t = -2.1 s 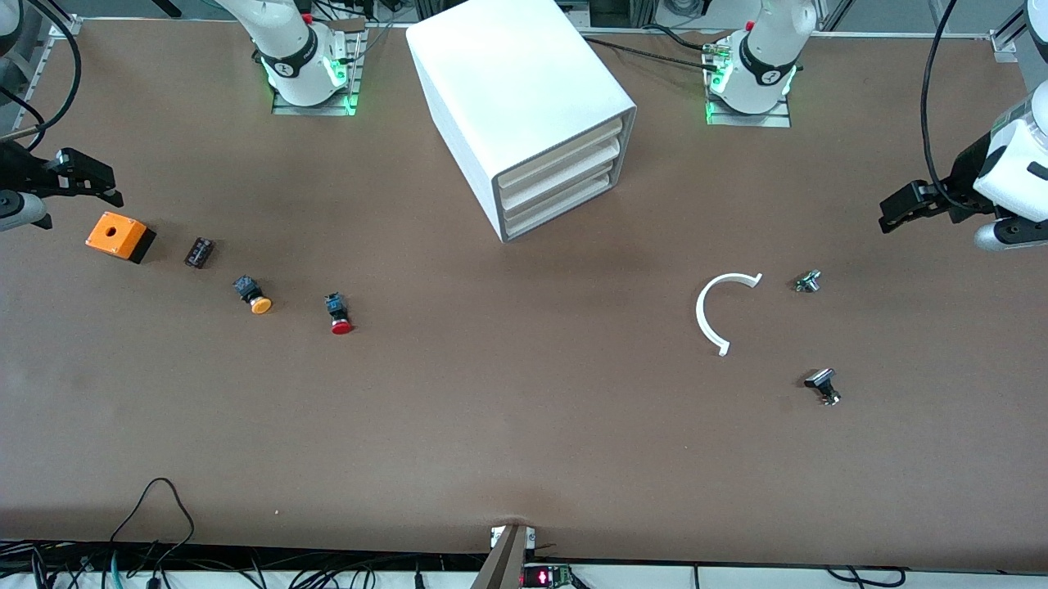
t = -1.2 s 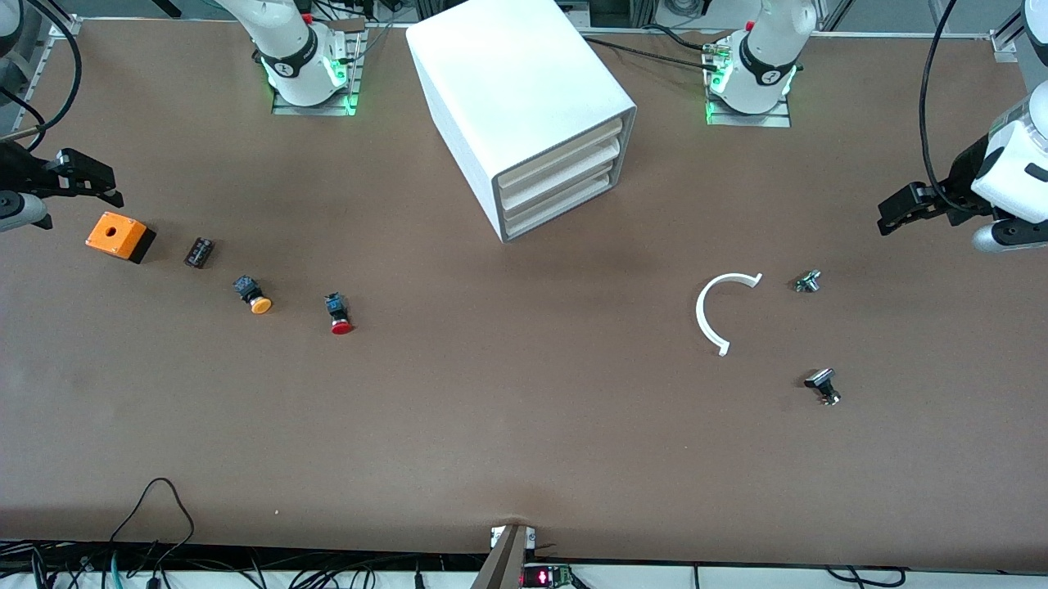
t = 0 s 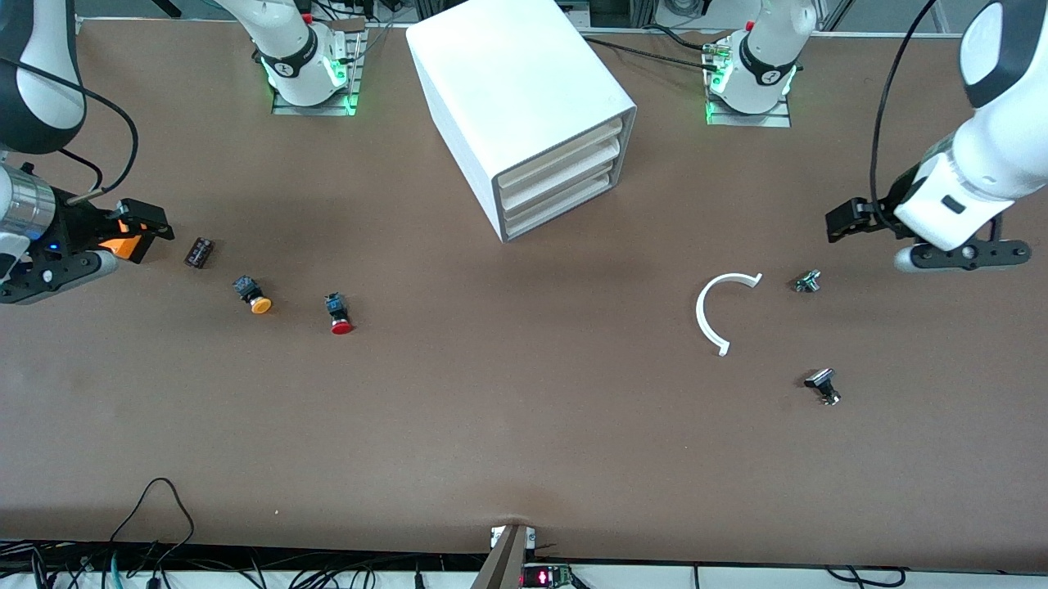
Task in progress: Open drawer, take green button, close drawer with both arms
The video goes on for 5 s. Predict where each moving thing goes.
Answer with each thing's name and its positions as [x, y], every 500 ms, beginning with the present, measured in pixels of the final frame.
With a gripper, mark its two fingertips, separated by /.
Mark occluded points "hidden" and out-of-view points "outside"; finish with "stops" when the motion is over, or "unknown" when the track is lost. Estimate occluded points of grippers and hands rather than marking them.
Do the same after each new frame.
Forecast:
robot's left gripper: [829, 237]/[891, 234] [796, 231]/[852, 236] [714, 229]/[753, 240] [650, 205]/[676, 221] [612, 200]/[633, 219] [594, 201]/[609, 221] [587, 194]/[599, 210] [573, 176]/[584, 190] [569, 171]/[579, 183] [568, 171]/[574, 177] [568, 172]/[570, 175]
robot's right gripper: [115, 255]/[169, 235] [147, 267]/[198, 245] [187, 293]/[238, 267] [193, 301]/[242, 275] [195, 302]/[244, 277] [233, 307]/[281, 276] [246, 313]/[293, 282] [293, 304]/[337, 268] [301, 302]/[344, 265] [327, 294]/[367, 254] [329, 293]/[369, 252]

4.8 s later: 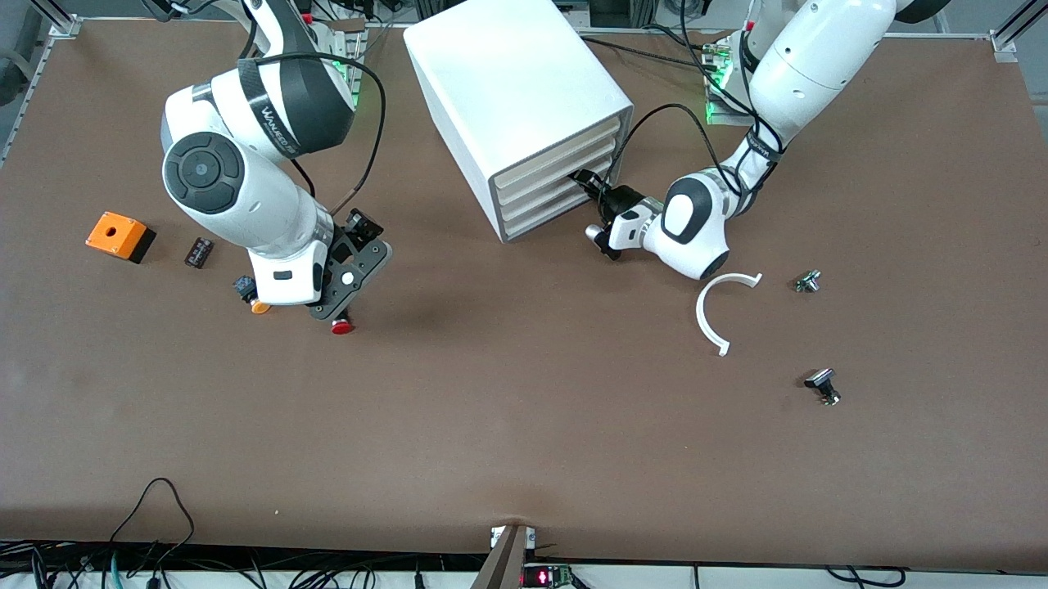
white drawer: [537, 164] [543, 171] [563, 199] [571, 212] [577, 221] stops
green push button: hidden hidden [567, 219] [571, 227] [576, 237] stops
robot's left gripper: [568, 172]/[570, 174] [577, 186]/[579, 189] [597, 223]/[599, 225] [611, 252]/[614, 256] [618, 267]/[635, 280] [699, 282]/[728, 300] [790, 255]/[836, 273] [846, 222]/[903, 237] [874, 186]/[940, 195] [872, 189]/[939, 192] [903, 200]/[971, 200]
robot's right gripper: [331, 292]/[371, 251] [328, 294]/[369, 253] [360, 285]/[399, 240] [418, 265]/[450, 218] [464, 261]/[481, 212] [528, 222]/[530, 177] [559, 250]/[556, 206] [567, 259]/[562, 217] [570, 257]/[562, 216] [564, 264]/[556, 222] [573, 260]/[563, 219]

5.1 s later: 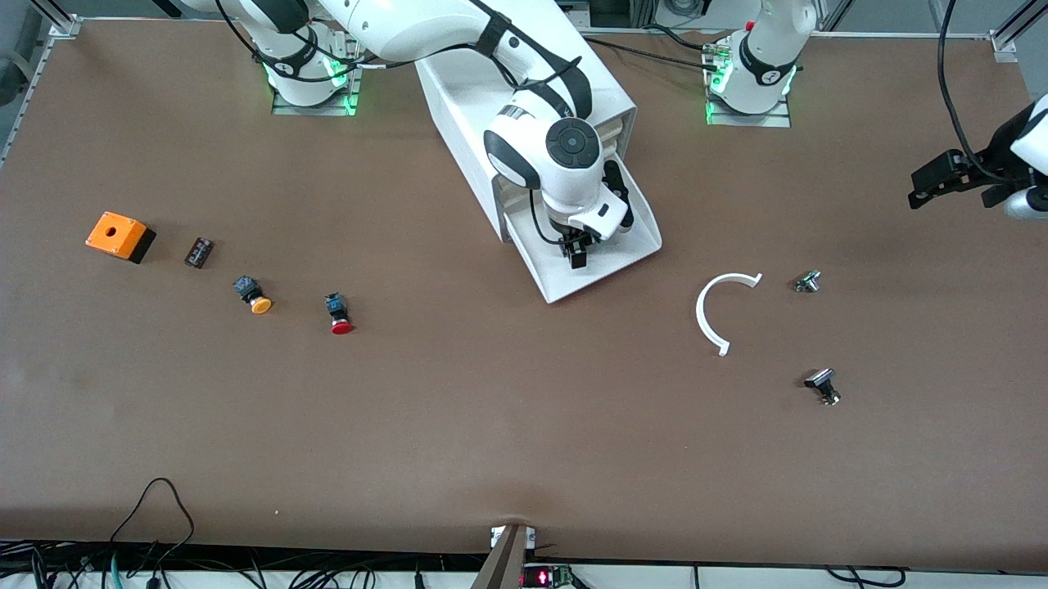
green push button: [578, 240] [578, 240] [578, 240] [578, 240] [578, 240] hidden hidden hidden [394, 348] [315, 352] [255, 349]
robot's left gripper: [912, 203]/[979, 202] [909, 212]/[977, 212] [908, 213]/[976, 213] [908, 214]/[975, 214] [907, 214]/[975, 214] [907, 214]/[975, 214] [908, 215]/[976, 214] [907, 215]/[975, 215] [903, 215]/[971, 216] [897, 215]/[966, 217] [882, 214]/[950, 218]
robot's right gripper: [573, 260]/[563, 220] [571, 262]/[560, 222] [573, 265]/[565, 237] [572, 262]/[566, 245] [575, 263]/[571, 245] [558, 280]/[556, 259] [537, 280]/[540, 258] [463, 318]/[477, 298] [359, 347]/[378, 333] [274, 356]/[288, 339] [234, 357]/[245, 338]

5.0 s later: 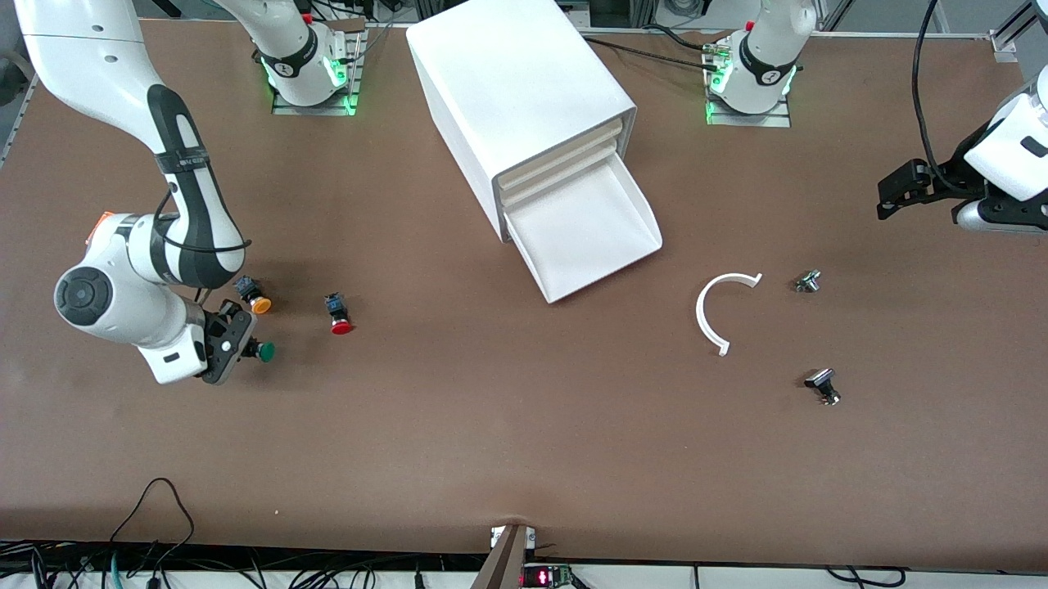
white drawer: [580, 224] [580, 224] [580, 224] [580, 224] [580, 224] [580, 224] [580, 224] [577, 220] [567, 204] [557, 188] [550, 178]
green push button: [254, 349] [238, 330] stops
robot's left gripper: [881, 214]/[950, 218] [882, 214]/[951, 218] [876, 220]/[944, 224] [864, 235]/[928, 239] [822, 255]/[881, 257] [719, 280]/[768, 267] [660, 293]/[700, 274] [624, 299]/[661, 280] [602, 280]/[639, 264] [579, 245]/[616, 228] [561, 216]/[597, 199]
robot's right gripper: [233, 356]/[244, 337] [215, 338]/[221, 319] [223, 351]/[232, 315] [211, 362]/[225, 316] [218, 348]/[248, 306] [259, 310]/[303, 291] [166, 311]/[226, 293] [117, 288]/[186, 271] [26, 268]/[97, 251] [39, 255]/[108, 237] [42, 244]/[113, 229]

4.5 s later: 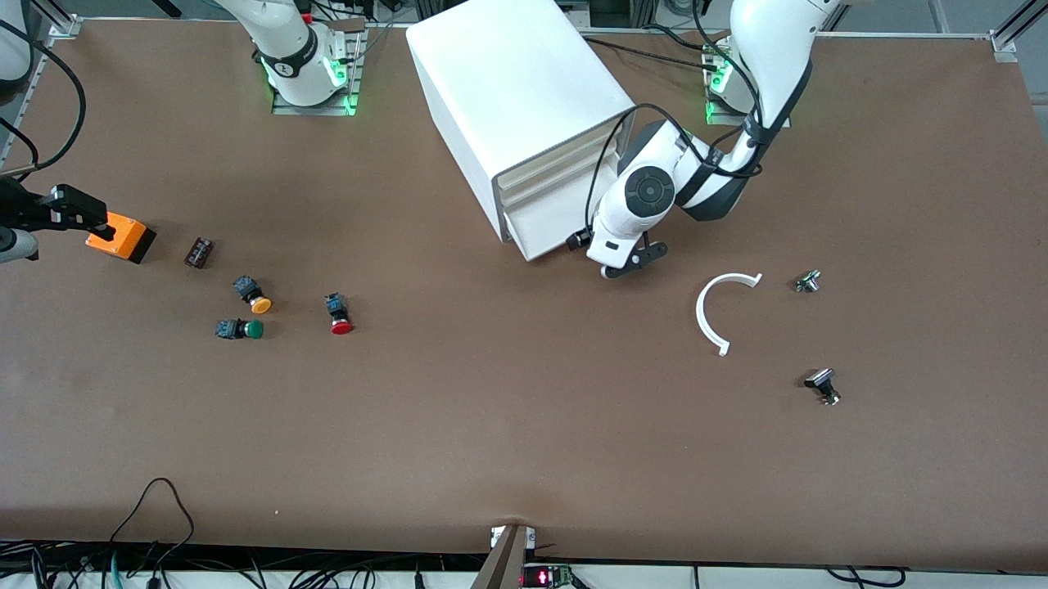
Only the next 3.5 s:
white drawer: [557, 187] [549, 178] [542, 169] stops
robot's left gripper: [577, 242]/[614, 225] [560, 215]/[596, 198] [553, 205]/[589, 188] [596, 248]/[633, 229] [705, 264]/[753, 251] [824, 230]/[886, 229] [838, 215]/[904, 215] [850, 222]/[915, 221]
robot's right gripper: [39, 253]/[108, 236] [41, 244]/[112, 229] [32, 242]/[103, 227] [49, 229]/[113, 204] [36, 226]/[101, 204] [33, 213]/[100, 192] [48, 209]/[113, 190] [59, 214]/[123, 195]

